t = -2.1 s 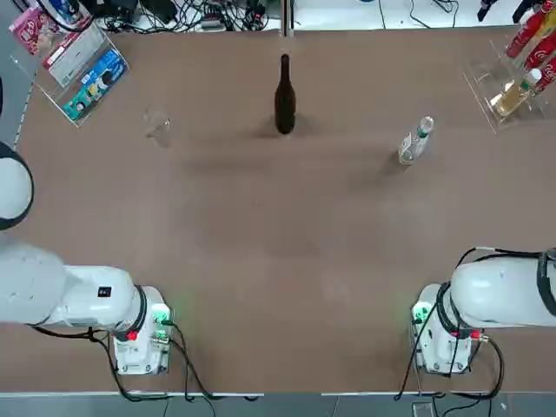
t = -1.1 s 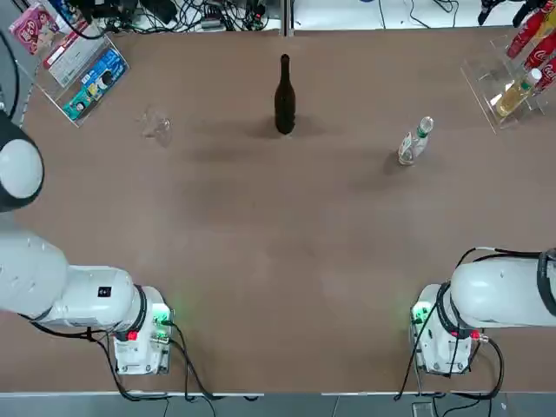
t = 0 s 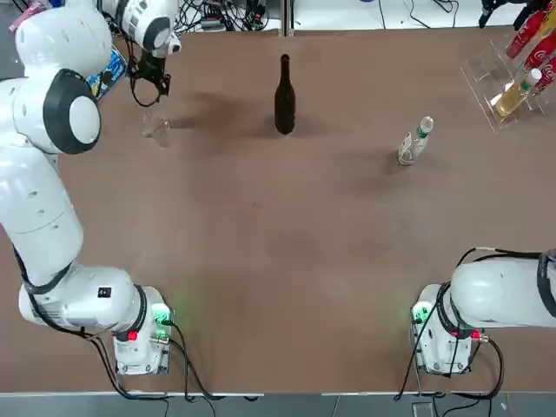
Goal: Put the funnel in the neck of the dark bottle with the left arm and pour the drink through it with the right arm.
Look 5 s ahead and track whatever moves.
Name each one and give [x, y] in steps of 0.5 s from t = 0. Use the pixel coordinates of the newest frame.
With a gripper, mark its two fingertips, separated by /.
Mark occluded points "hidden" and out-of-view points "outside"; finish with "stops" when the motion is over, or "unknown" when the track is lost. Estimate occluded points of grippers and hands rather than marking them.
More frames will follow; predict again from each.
clear funnel: [156, 126] [156, 126] [156, 126] [158, 120] [171, 86] [202, 25] [242, 14] [268, 14] [281, 22] [282, 28] [284, 35]
left gripper: [163, 97]/[135, 85] [162, 108]/[138, 97] [158, 112]/[142, 105] [157, 108]/[145, 104] [169, 73]/[157, 72] [200, 10]/[189, 10] [235, 2]/[226, 0] [258, 5]/[252, 1] [266, 17]/[264, 5] [267, 25]/[267, 11] [267, 33]/[271, 17]
right gripper: [481, 27]/[515, 29] [481, 29]/[515, 31] [478, 36]/[513, 38] [481, 46]/[510, 43] [492, 60]/[507, 61] [495, 71]/[494, 89] [466, 93]/[471, 117] [444, 114]/[450, 141] [434, 128]/[439, 155] [427, 130]/[431, 157] [420, 132]/[423, 158]

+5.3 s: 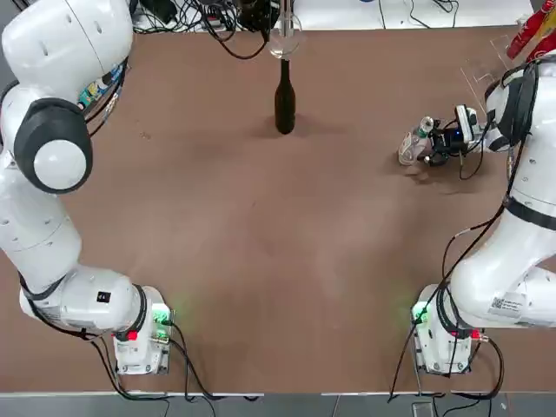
clear plastic drink bottle with green band: [415, 142] [415, 142] [415, 142] [414, 141] [415, 140] [418, 133] [423, 106] [433, 73] [429, 45] [414, 25] [394, 21]
left gripper: [268, 37]/[273, 21] [266, 38]/[273, 21] [262, 39]/[275, 24] [257, 40]/[279, 28] [235, 33]/[256, 21] [209, 26]/[224, 13] [212, 43]/[227, 28] [219, 60]/[235, 56] [243, 65]/[245, 61] [248, 64]/[252, 52] [258, 64]/[261, 45]
right gripper: [416, 134]/[418, 159] [412, 135]/[414, 157] [410, 136]/[411, 155] [409, 138]/[409, 153] [411, 137]/[410, 150] [414, 130]/[412, 143] [419, 105]/[417, 119] [431, 71]/[428, 86] [427, 46]/[424, 57] [410, 25]/[406, 34] [390, 20]/[385, 30]

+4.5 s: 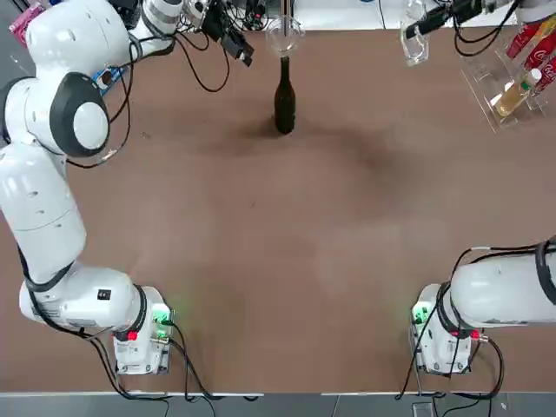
clear plastic drink bottle with green band: [414, 25] [394, 21] [375, 24] [358, 33] [346, 41] [334, 47] [326, 54] [317, 58] [308, 61] [301, 67] [297, 76]
left gripper: [248, 64]/[252, 52] [258, 64]/[261, 45] [266, 67]/[268, 42] [273, 72]/[275, 42] [276, 70]/[281, 45] [280, 72]/[286, 47] [282, 72]/[287, 49] [282, 71]/[287, 56] stops
right gripper: [410, 25]/[406, 34] [390, 20]/[385, 30] [370, 22]/[365, 31] [352, 31]/[347, 41] [340, 39]/[335, 49] [329, 46]/[324, 55] [321, 53]/[316, 63] [312, 58]/[307, 68] [304, 59]/[298, 69] [297, 63]/[299, 72] [290, 68]/[306, 77]

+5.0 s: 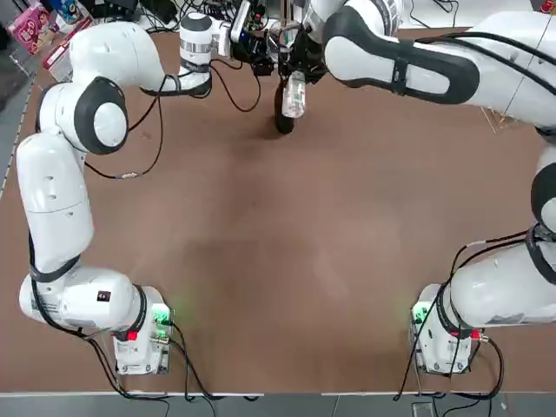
clear plastic drink bottle with green band: [297, 76] [292, 77] [288, 78] [284, 78] [280, 79] [279, 77] [279, 74] [281, 75] [298, 66] [341, 28] [381, 12]
left gripper: [282, 70]/[286, 60] [282, 70]/[286, 60] [282, 70]/[286, 60] [282, 70]/[286, 60] [282, 70]/[286, 60] [282, 70]/[286, 60] [282, 70]/[286, 59] [282, 70]/[286, 57] [279, 72]/[285, 48] [262, 67]/[267, 36] [204, 51]/[215, 41]
right gripper: [290, 68]/[306, 77] [285, 68]/[301, 78] [279, 68]/[297, 78] [275, 69]/[293, 80] [271, 71]/[290, 83] [269, 70]/[288, 82] [269, 67]/[288, 78] [273, 66]/[292, 71] [288, 57]/[309, 58] [331, 28]/[351, 18] [372, 13]/[391, 7]

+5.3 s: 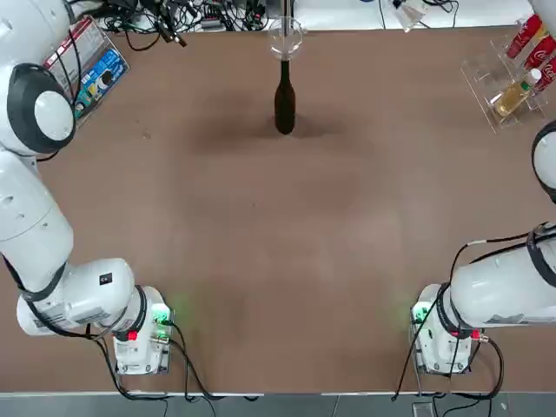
clear plastic drink bottle with green band: [405, 3] [430, 19] [429, 50] [427, 79] [422, 98] [418, 118] [414, 135] [412, 139] [411, 141] stops
left gripper: [169, 41]/[184, 44] [117, 9]/[132, 10] outside outside outside outside outside outside outside outside outside
right gripper: [396, 4]/[415, 0] [427, 10]/[425, 25] [426, 45]/[423, 60] [424, 77]/[421, 92] [419, 96]/[416, 111] [414, 116]/[411, 130] [410, 132]/[407, 146] [408, 136]/[405, 150] [407, 138]/[404, 152] [408, 138]/[404, 153] [409, 136]/[406, 156]

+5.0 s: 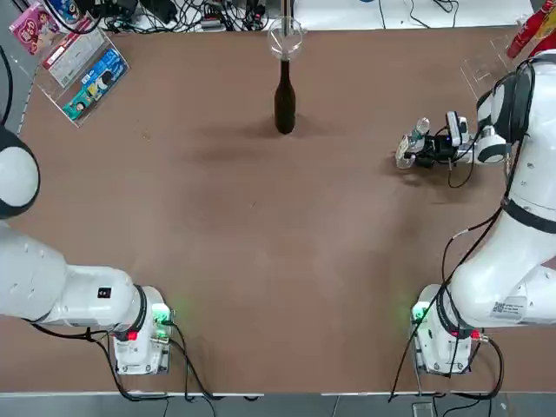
right gripper: [409, 136]/[406, 156] [412, 136]/[408, 158] [418, 134]/[416, 160] [426, 131]/[426, 156] [434, 125]/[439, 143] [458, 90]/[461, 104] [477, 61]/[480, 67] [479, 38]/[495, 40] [483, 25]/[509, 28] [489, 20]/[520, 24] [496, 16]/[532, 19]

